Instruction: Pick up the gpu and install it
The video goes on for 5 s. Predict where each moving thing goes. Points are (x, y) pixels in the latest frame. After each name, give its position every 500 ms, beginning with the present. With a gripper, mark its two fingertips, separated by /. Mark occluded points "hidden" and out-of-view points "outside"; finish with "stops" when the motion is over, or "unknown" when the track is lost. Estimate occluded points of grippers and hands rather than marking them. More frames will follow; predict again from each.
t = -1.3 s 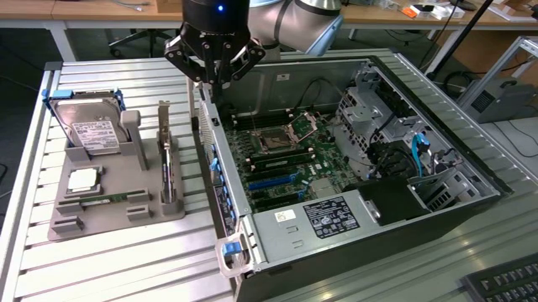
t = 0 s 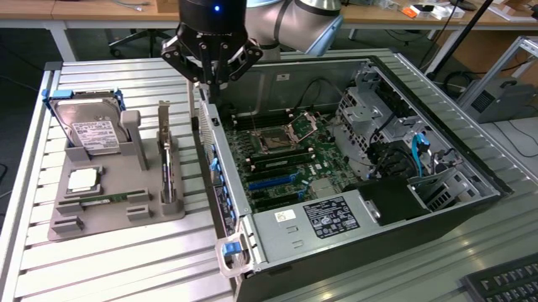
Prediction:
robot gripper: (213, 102)/(217, 102) (210, 103)/(214, 103) (207, 103)/(211, 103) (204, 104)/(208, 104) (202, 104)/(206, 104) (200, 105)/(205, 105) (199, 105)/(203, 105) (197, 105)/(201, 105) (195, 105)/(200, 105) stops

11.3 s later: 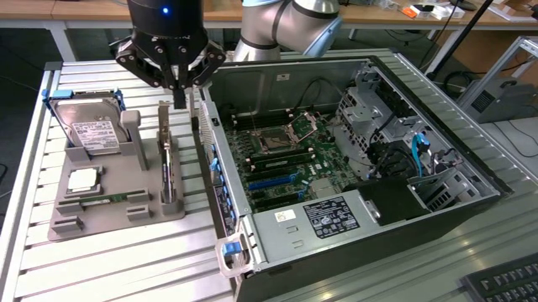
robot gripper: (178, 108)/(182, 108) (175, 108)/(180, 108) (173, 109)/(177, 109) (171, 109)/(175, 109) (170, 109)/(174, 109) (167, 109)/(172, 109) (165, 110)/(169, 110) (160, 110)/(164, 110) (155, 110)/(159, 110) (149, 111)/(153, 111) (147, 111)/(152, 111)

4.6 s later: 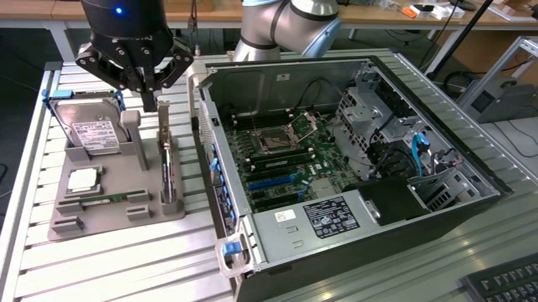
robot gripper: (148, 111)/(152, 111) (147, 111)/(152, 111) (147, 112)/(151, 112) (147, 112)/(151, 112) (142, 112)/(157, 111) (137, 112)/(162, 110) stops

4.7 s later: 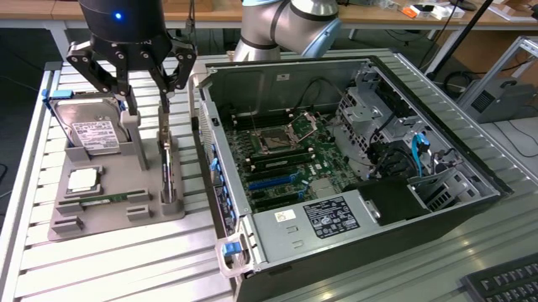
robot gripper: (135, 115)/(164, 112) (135, 116)/(165, 113) (135, 116)/(165, 114) (135, 117)/(165, 114) (136, 118)/(165, 115) (137, 120)/(165, 117) (138, 123)/(165, 119) (138, 127)/(166, 123) stops

